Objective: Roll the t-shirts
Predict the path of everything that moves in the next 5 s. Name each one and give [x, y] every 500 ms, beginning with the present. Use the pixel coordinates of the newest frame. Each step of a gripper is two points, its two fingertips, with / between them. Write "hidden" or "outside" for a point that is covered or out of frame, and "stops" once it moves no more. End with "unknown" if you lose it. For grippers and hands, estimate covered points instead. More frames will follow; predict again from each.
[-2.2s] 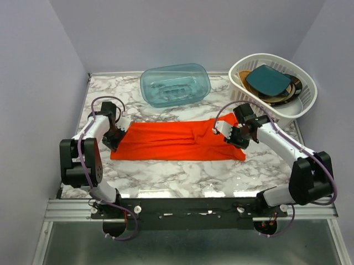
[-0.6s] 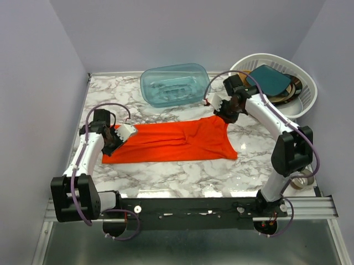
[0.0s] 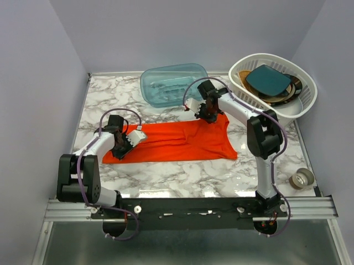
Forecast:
orange t-shirt: [174, 141] [174, 143] [174, 143] [174, 143] [174, 143] [174, 143] [173, 143] [169, 139] [170, 136] [171, 134] [174, 136]
clear teal plastic bin: [175, 85] [175, 85] [175, 85] [166, 87] [139, 92] [127, 94] stops
robot's left gripper: [123, 157]/[123, 157] [126, 151]/[126, 151] [150, 91]/[150, 92] [136, 92]/[137, 92] [96, 99]/[96, 99] [107, 106]/[107, 106] [127, 161]/[127, 161] [135, 166]/[135, 166] [142, 156]/[142, 156] [139, 163]/[139, 163] [164, 166]/[164, 166]
robot's right gripper: [208, 123]/[208, 123] [207, 119]/[207, 118] [213, 116]/[214, 114] [214, 122]/[215, 120] [213, 122]/[214, 120] [215, 131]/[216, 129] [214, 131]/[214, 129] [203, 109]/[203, 107] [207, 96]/[207, 94] [210, 124]/[210, 124] [203, 108]/[203, 108]

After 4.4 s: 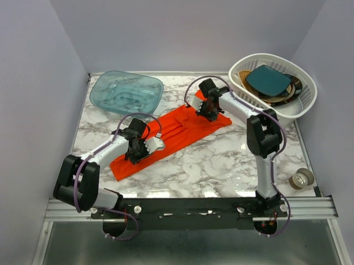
orange t-shirt: [170, 134] [174, 136] [177, 137] [179, 138] [183, 139] [189, 139] stops
robot's left gripper: [139, 162]/[139, 162] [156, 164]/[156, 164] [190, 164]/[190, 164] [178, 169]/[178, 169] [198, 172]/[198, 172] [205, 169]/[205, 169] [170, 129]/[177, 136] [152, 167]/[163, 167] [161, 181]/[166, 180] [162, 189]/[166, 188] [164, 190]/[164, 189]
robot's right gripper: [210, 121]/[210, 121] [205, 112]/[205, 112] [208, 99]/[208, 98] [209, 100]/[209, 100] [204, 95]/[204, 95] [202, 87]/[203, 86] [219, 77]/[229, 67] [213, 166]/[221, 165] [209, 187]/[217, 192] [204, 190]/[211, 194] [202, 193]/[208, 195]

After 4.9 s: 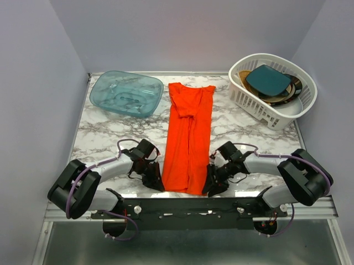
orange t-shirt: [189, 139] [189, 136] [189, 134] [190, 132] [190, 130] stops
robot's left gripper: [163, 190]/[164, 189] [165, 188]/[165, 188] [169, 186]/[169, 186] [169, 177]/[169, 177] [168, 168]/[168, 168] [169, 158]/[169, 158] [167, 157]/[167, 157] [163, 155]/[166, 154] [159, 150]/[163, 149] [163, 144]/[166, 151] [174, 166]/[173, 179]
robot's right gripper: [202, 193]/[209, 195] [204, 193]/[205, 193] [210, 188]/[210, 188] [211, 177]/[211, 177] [209, 171]/[209, 171] [207, 168]/[207, 168] [205, 150]/[210, 150] [194, 166]/[195, 164] [197, 169]/[197, 169] [197, 160]/[197, 159] [196, 155]/[196, 155]

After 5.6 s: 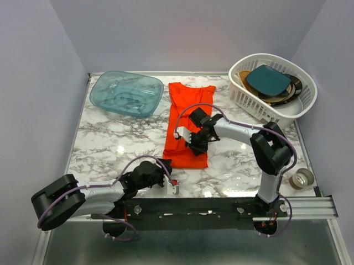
robot's left gripper: [172, 160]/[171, 171] [174, 158]/[173, 167] [175, 161]/[175, 161] [177, 167]/[177, 167] [177, 170]/[177, 170] [180, 166]/[180, 166] [182, 164]/[182, 164] [178, 164]/[178, 167] [170, 155]/[174, 169] [178, 167]/[177, 182] [179, 163]/[178, 175]
robot's right gripper: [195, 155]/[195, 155] [195, 156]/[195, 155] [195, 155]/[195, 154] [209, 154]/[210, 144] [203, 178]/[199, 165] [199, 178]/[198, 164] [196, 179]/[196, 164] [196, 167]/[196, 166] [197, 172]/[197, 172] stops

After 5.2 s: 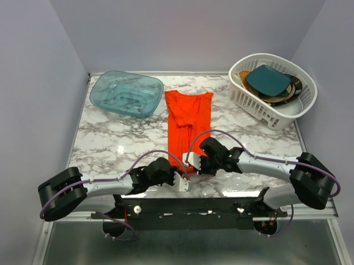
robot's left gripper: [178, 168]/[178, 168] [177, 165]/[177, 165] [177, 172]/[177, 172] [175, 164]/[175, 164] [174, 162]/[174, 163] [170, 148]/[169, 160] [178, 165]/[176, 178] [185, 153]/[185, 167] [180, 160]/[180, 164] [180, 161]/[180, 161] [178, 165]/[178, 165]
robot's right gripper: [200, 172]/[200, 172] [202, 167]/[202, 167] [206, 171]/[206, 171] [202, 163]/[202, 163] [201, 162]/[201, 161] [204, 161]/[203, 160] [203, 160]/[203, 160] [203, 160]/[203, 160] [203, 160]/[203, 160] [204, 158]/[204, 157] [218, 170]/[217, 150]

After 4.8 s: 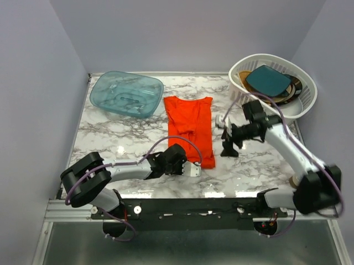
orange t-shirt: [190, 133] [189, 137] [189, 137] [189, 138] [189, 142] [189, 145] stops
robot's left gripper: [179, 164]/[179, 164] [178, 171]/[178, 171] [180, 170]/[180, 170] [181, 171]/[181, 171] [177, 171]/[177, 171] [178, 172]/[178, 172] [179, 167]/[179, 167] [177, 162]/[177, 162] [166, 149]/[166, 153] [173, 160]/[173, 176] [181, 163]/[180, 176]
robot's right gripper: [220, 156]/[220, 140] [210, 172]/[208, 153] [205, 179]/[202, 160] [203, 177]/[201, 159] [203, 171]/[203, 168] [207, 176]/[206, 174] [209, 172]/[208, 172] [206, 165]/[206, 165] stops

